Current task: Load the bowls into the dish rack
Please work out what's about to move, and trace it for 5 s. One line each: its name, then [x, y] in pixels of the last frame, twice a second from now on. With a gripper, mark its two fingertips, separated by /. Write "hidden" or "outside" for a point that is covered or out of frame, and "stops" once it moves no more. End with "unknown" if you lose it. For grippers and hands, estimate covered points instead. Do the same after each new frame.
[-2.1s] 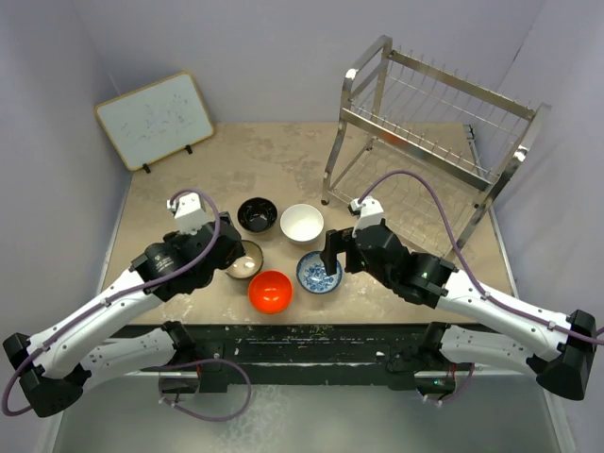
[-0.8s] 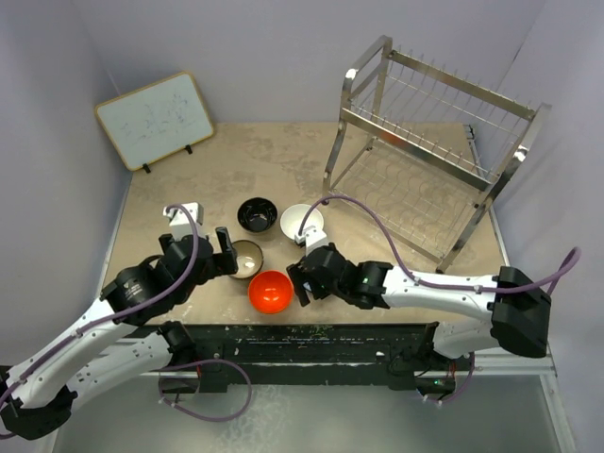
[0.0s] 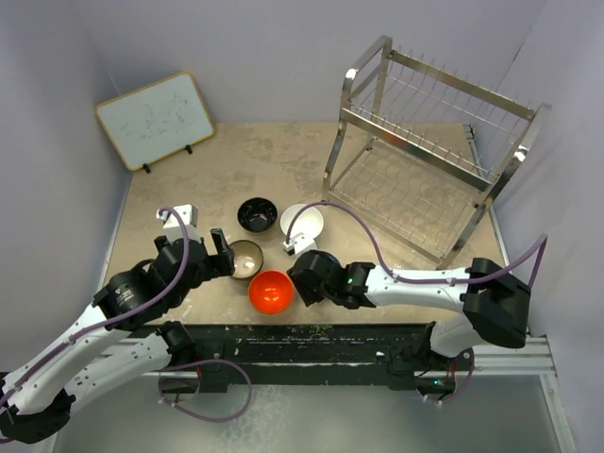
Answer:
blue and white patterned bowl: [319, 272] [323, 271] hidden [326, 240] [321, 228] [318, 219] [320, 210] [328, 195] [341, 181] [355, 168] [361, 159]
robot's right gripper: [301, 292]/[313, 282] [306, 281]/[306, 281] [310, 276]/[310, 276] [307, 246]/[307, 246] [312, 223]/[312, 223] [312, 217]/[312, 217] [316, 205]/[316, 205] [327, 189]/[327, 189] [344, 169]/[344, 169] [357, 158]/[357, 158] [367, 151]/[367, 152]

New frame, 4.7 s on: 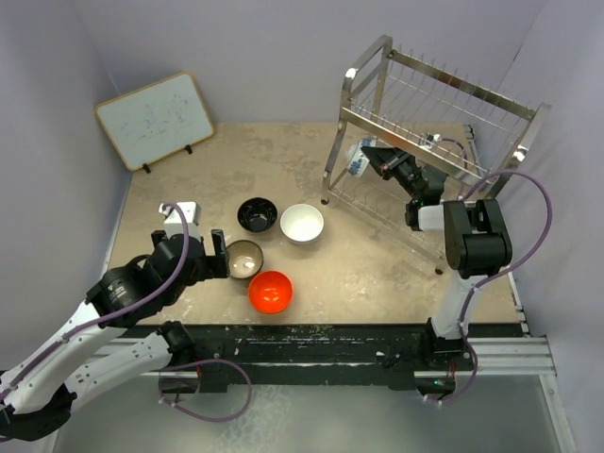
blue and white patterned bowl: [360, 157] [362, 160] [363, 160] [365, 164] [370, 168] [376, 173] [381, 177] stops
robot's right gripper: [363, 148]/[363, 148] [366, 151]/[366, 151] [367, 151]/[367, 151] [375, 154]/[374, 158] [381, 155]/[379, 167] [380, 164]/[383, 184] [390, 157]/[402, 180] [390, 164]/[405, 187] [388, 165]/[404, 182] [390, 159]/[398, 165] [374, 162]/[382, 166]

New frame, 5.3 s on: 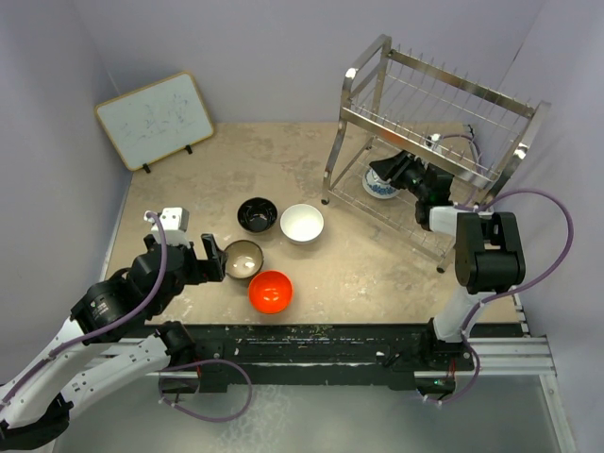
blue and white patterned bowl: [381, 181] [381, 181] [383, 181] [385, 181] hidden [436, 183] [437, 184] [440, 184] [448, 186] [454, 191] [454, 193]
robot's right gripper: [372, 163]/[379, 167] [366, 167]/[374, 171] [363, 163]/[371, 169] [381, 159]/[391, 167] [401, 176]/[413, 186] [414, 183]/[426, 195] [401, 168]/[415, 179] [408, 159]/[422, 170] [418, 172]/[430, 185] [424, 178]/[435, 191] [393, 163]/[409, 173]

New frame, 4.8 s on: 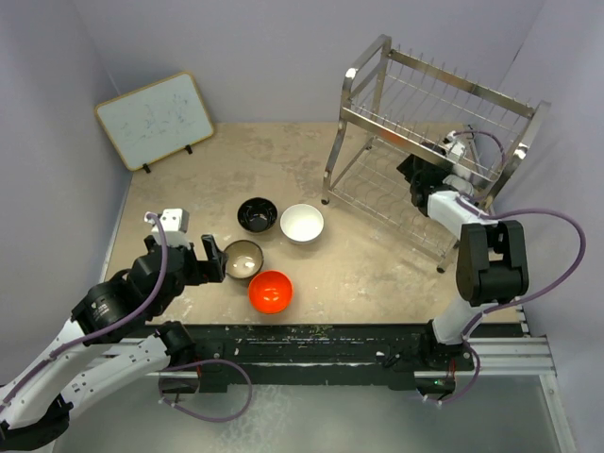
robot's right gripper: [408, 164]/[423, 176] [371, 164]/[386, 170] [358, 187]/[372, 193] [341, 204]/[354, 208] [328, 222]/[341, 223] [306, 242]/[320, 238] [284, 229]/[301, 221] [283, 241]/[299, 231] [291, 236]/[293, 234] [283, 232]/[284, 232] [286, 239]/[286, 239]

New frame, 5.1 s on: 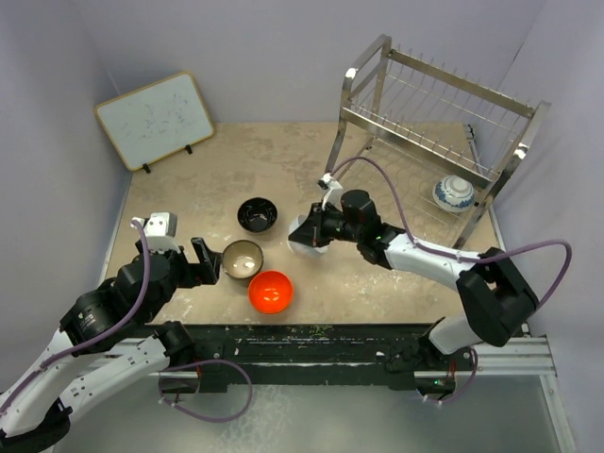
plain white bowl: [308, 235] [320, 222] [333, 199] [349, 178] [359, 161] [360, 158] [361, 161] [370, 162] [378, 166] [380, 172] [380, 176]
robot's right gripper: [291, 236]/[291, 236] [312, 215]/[312, 215] [328, 191]/[329, 191] [346, 167]/[346, 167] [359, 150]/[359, 150] [360, 145]/[360, 145] [362, 148]/[362, 148] [380, 151]/[379, 155] [391, 159]/[390, 166] [392, 163]/[393, 177] [393, 167]/[397, 187]

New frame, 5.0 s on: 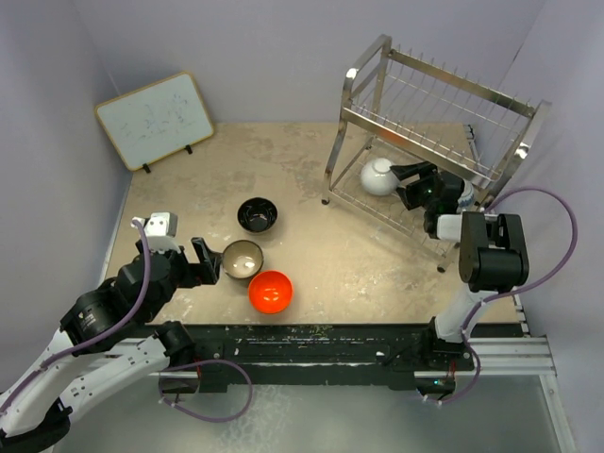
plain white bowl: [380, 176] [382, 178] [382, 178] [383, 178] [388, 175] [401, 171] [413, 169] [415, 170] stops
robot's right gripper: [393, 167]/[398, 187] [397, 166]/[406, 186] [382, 164]/[392, 180] [358, 164]/[369, 177] [365, 159]/[378, 173] [383, 164]/[399, 180] [398, 158]/[416, 174] [380, 153]/[397, 166] [377, 157]/[393, 170] [375, 163]/[393, 174] [349, 175]/[367, 180]

